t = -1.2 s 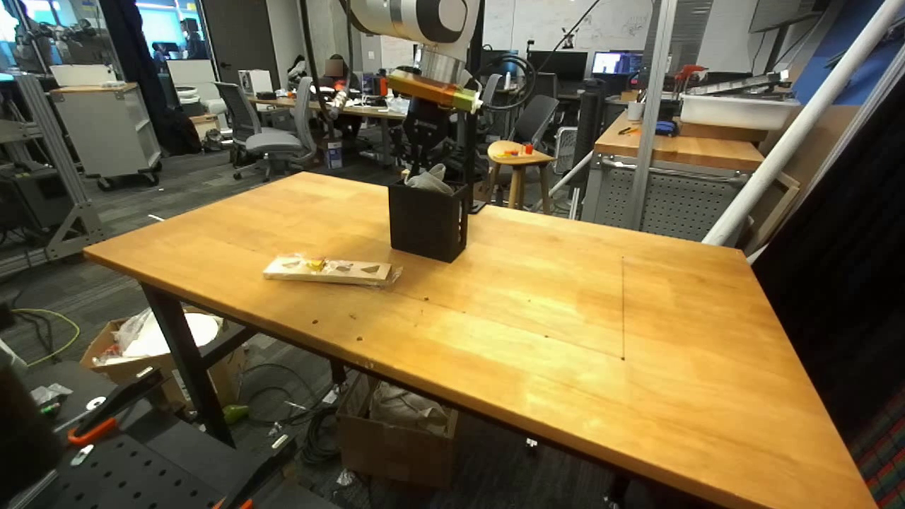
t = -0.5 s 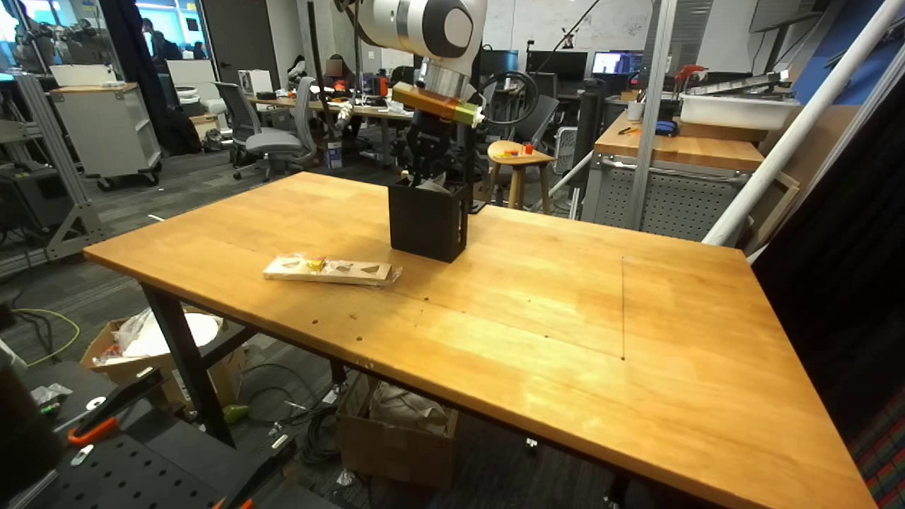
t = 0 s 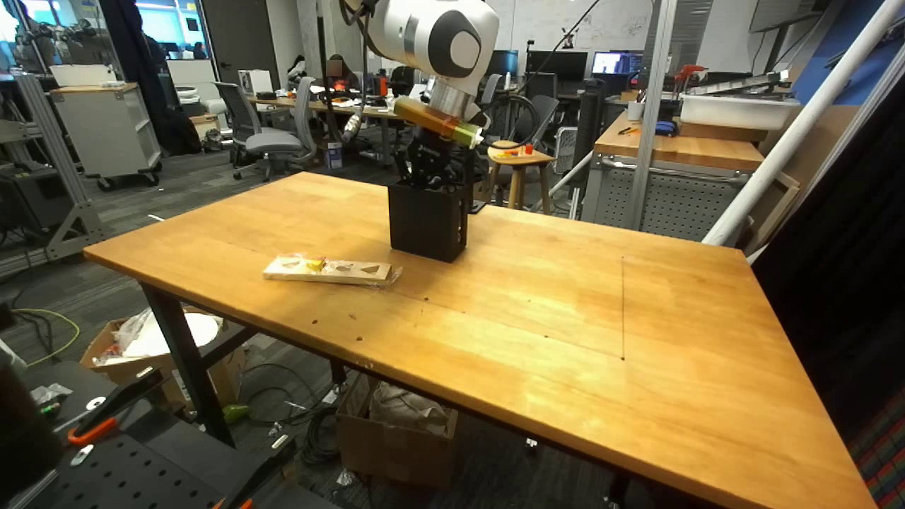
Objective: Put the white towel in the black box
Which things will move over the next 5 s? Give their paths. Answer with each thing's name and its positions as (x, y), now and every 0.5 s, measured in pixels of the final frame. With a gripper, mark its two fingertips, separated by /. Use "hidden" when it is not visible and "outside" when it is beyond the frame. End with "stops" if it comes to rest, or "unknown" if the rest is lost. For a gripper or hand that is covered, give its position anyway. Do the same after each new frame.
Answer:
gripper: (411, 209)/(411, 209) (405, 218)/(405, 217) (407, 209)/(406, 209) (412, 185)/(411, 185) (431, 175)/(431, 175) (436, 159)/(436, 159) (435, 159)/(435, 159) (441, 170)/(440, 170) (433, 188)/(433, 187) (429, 200)/(429, 200) (430, 202)/(429, 202)

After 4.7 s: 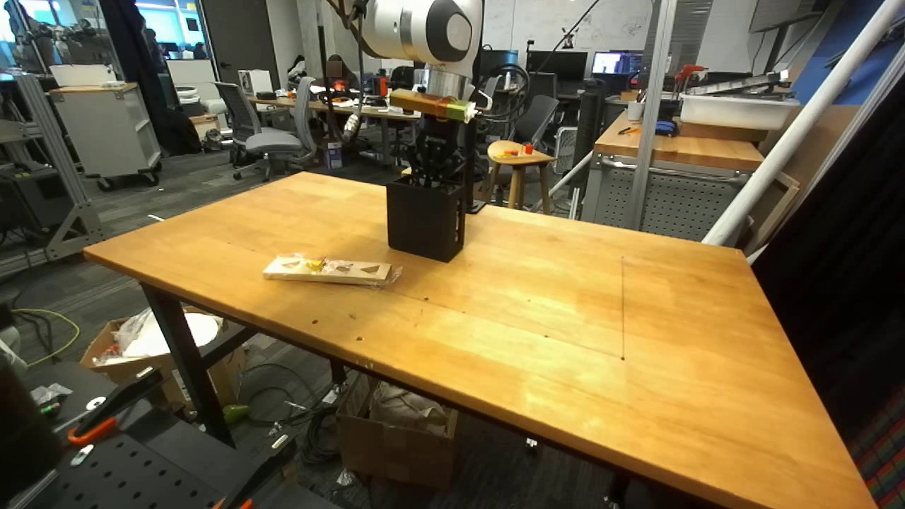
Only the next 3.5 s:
gripper: (429, 201)/(428, 201) (431, 202)/(431, 201) (431, 201)/(431, 201) (430, 209)/(429, 209) (427, 217)/(427, 216) (432, 216)/(432, 216) (438, 180)/(438, 180) (446, 115)/(445, 115)

